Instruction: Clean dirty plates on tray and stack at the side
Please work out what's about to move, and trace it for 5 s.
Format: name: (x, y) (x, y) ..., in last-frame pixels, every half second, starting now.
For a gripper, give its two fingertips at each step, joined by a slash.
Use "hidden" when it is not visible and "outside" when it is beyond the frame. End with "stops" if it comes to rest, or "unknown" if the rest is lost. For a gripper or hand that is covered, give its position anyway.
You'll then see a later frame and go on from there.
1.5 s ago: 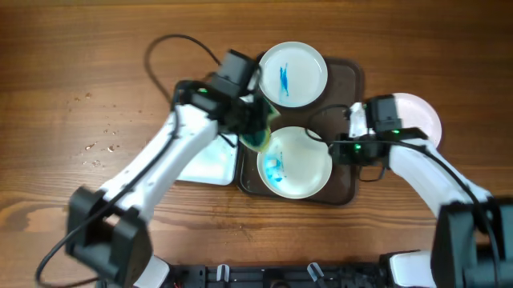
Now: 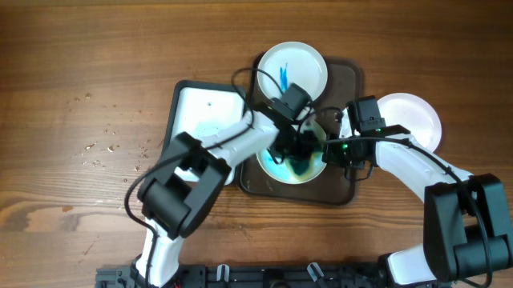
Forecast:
green and yellow sponge: (301, 158) (276, 153) (277, 139) (273, 143) (269, 147) (231, 140) (195, 135) (195, 146) stops
white plate with blue smudge: (292, 149) (291, 151) (297, 142) (294, 145) (291, 149) (294, 154) (277, 143) (224, 106) (218, 95) (220, 87) (225, 81)
robot's left gripper: (311, 159)/(311, 159) (275, 157)/(275, 157) (283, 134)/(283, 134) (320, 152)/(320, 152) (274, 148)/(274, 148) (243, 128)/(243, 128) (188, 145)/(206, 139) (141, 121)/(175, 98) (139, 132)/(174, 109) stops
robot's right gripper: (326, 156)/(326, 156) (326, 157)/(326, 157) (328, 156)/(329, 156) (329, 156)/(330, 156) (327, 157)/(327, 157) (325, 157)/(325, 157) (341, 146)/(341, 146) (264, 98)/(265, 97) (250, 84)/(250, 83) (244, 74)/(245, 74) (246, 72)/(246, 72)

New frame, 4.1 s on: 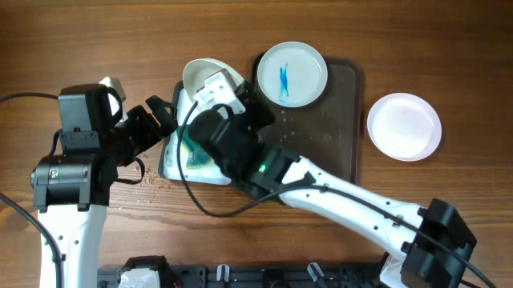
white plate with blue smudge: (216, 93) (221, 86) (225, 81) (225, 81) (225, 81) (318, 82) (396, 97) (404, 127) stops
pale plate with blue streak: (292, 74) (292, 74) (292, 74) (292, 74) (292, 74) (292, 74) (292, 74) (292, 74) (292, 74) (296, 84) (298, 127)
robot's right gripper: (247, 83)/(247, 83) (245, 72)/(245, 72) (246, 72)/(246, 72) (246, 72)/(246, 72) (247, 73)/(247, 73) (288, 85)/(289, 85) (443, 122)/(443, 123) (396, 115)/(411, 124) (319, 68)/(343, 66) (324, 89)/(324, 89) (342, 133)/(343, 133)

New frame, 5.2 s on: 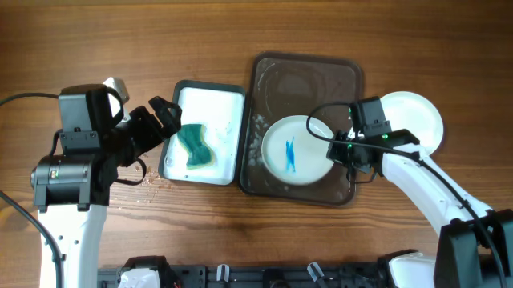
green and yellow sponge: (195, 146) (196, 148) (200, 151) (200, 150) (199, 147) (199, 146) (208, 134) (232, 132) (263, 143) (288, 149) (309, 152)
robot's left gripper: (145, 133)/(179, 111) (185, 162)/(206, 152) (197, 164)/(205, 160) (189, 142)/(190, 141) (180, 149)/(199, 142) (194, 142)/(194, 142) (196, 113)/(196, 113) (266, 120)/(266, 120) (284, 142)/(284, 142) (285, 127)/(285, 127) (314, 150)/(314, 150)
robot's right gripper: (333, 152)/(337, 154) (340, 131)/(351, 132) (340, 135)/(352, 136) (339, 137)/(352, 138) (340, 140)/(353, 141) (339, 139)/(353, 141) (329, 149)/(345, 151) (329, 148)/(329, 148) stops

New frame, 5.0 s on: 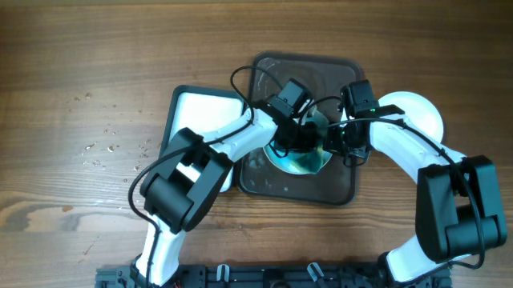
green and yellow sponge: (309, 152) (293, 154) (281, 158) (287, 169) (277, 164) (294, 172) (280, 150) (297, 139) (290, 138) (254, 134) (218, 143)
pale plate with blue streak: (298, 142) (297, 143) (296, 144) (295, 144) (293, 143) (297, 145) (296, 141) (298, 138) (297, 141) (296, 144) (290, 132)
robot's left gripper: (314, 150)/(314, 150) (268, 140)/(268, 140) (288, 161)/(288, 161) (289, 169)/(289, 169) (269, 157)/(269, 157) (312, 170)/(312, 170) (274, 146)/(274, 146) (301, 127)/(301, 127) (297, 135)/(297, 135) (263, 132)/(263, 132) (198, 137)/(199, 137)
robot's right gripper: (332, 148)/(332, 148) (329, 148)/(330, 148) (330, 148)/(330, 148) (330, 149)/(330, 149) (327, 151)/(327, 151) (331, 150)/(332, 150) (331, 150)/(331, 150) (331, 149)/(332, 149) (331, 150)/(331, 150) (330, 150)/(330, 150) (344, 139)/(344, 139)

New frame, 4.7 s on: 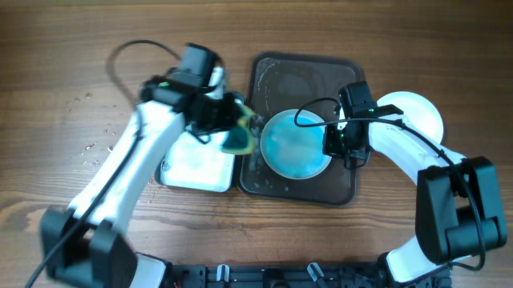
green and yellow sponge: (239, 130) (203, 152) (196, 156) stops
pale plate with blue streak: (296, 144) (286, 125) (236, 109) (221, 106) (217, 104) (217, 100) (218, 100) (217, 97) (236, 95) (301, 111) (405, 111)
robot's left gripper: (233, 122)/(233, 122) (185, 147)/(210, 140) (131, 125)/(170, 106) (123, 129)/(164, 111) stops
robot's right gripper: (331, 151)/(332, 151) (335, 122)/(335, 122) (267, 101)/(267, 101) (243, 94)/(243, 94) (240, 94)/(240, 94) (238, 91)/(238, 91) (237, 90)/(237, 90) (236, 88)/(236, 88) (243, 80)/(243, 80) (334, 91)/(334, 91) (448, 141)/(448, 142)

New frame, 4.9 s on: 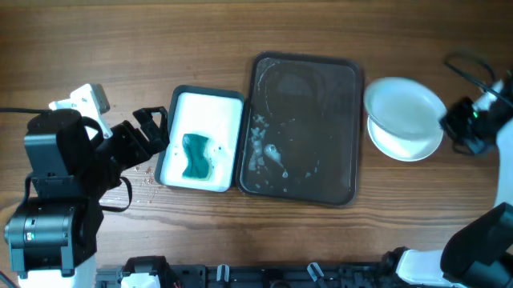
pale plate with blue streak: (405, 109) (405, 118) (405, 128) (405, 126) stops
dark brown tray: (301, 129) (301, 129) (301, 129) (301, 129) (301, 129) (301, 129) (308, 128) (313, 122) stops
robot's right gripper: (444, 130)/(444, 130) (415, 128)/(426, 138) (415, 167)/(415, 168) (388, 151)/(395, 156) (354, 187)/(366, 195) (353, 184)/(360, 189) (364, 177)/(367, 178) (371, 166)/(377, 165) (321, 149)/(356, 146) (230, 179)/(256, 179) (236, 179)/(248, 179)

